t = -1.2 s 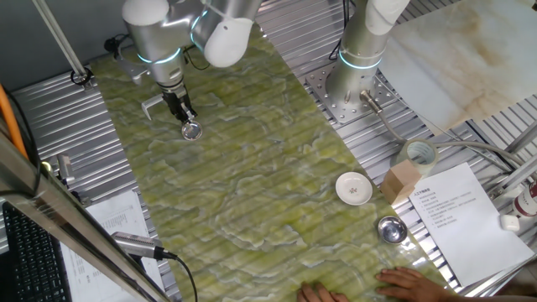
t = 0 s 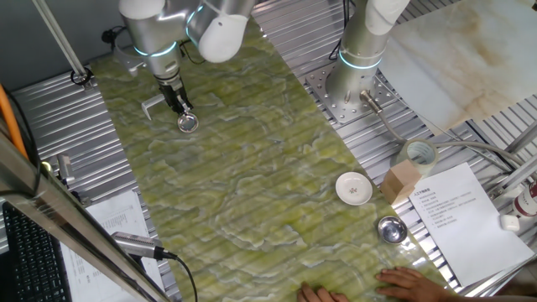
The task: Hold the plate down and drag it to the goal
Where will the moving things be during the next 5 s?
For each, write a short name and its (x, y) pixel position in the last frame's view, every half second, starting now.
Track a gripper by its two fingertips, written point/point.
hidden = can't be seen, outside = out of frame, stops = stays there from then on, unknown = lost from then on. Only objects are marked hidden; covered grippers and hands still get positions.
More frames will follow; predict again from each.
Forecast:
gripper: (180, 115)/(180, 114) (178, 111)/(177, 111) (177, 110)/(177, 109) stops

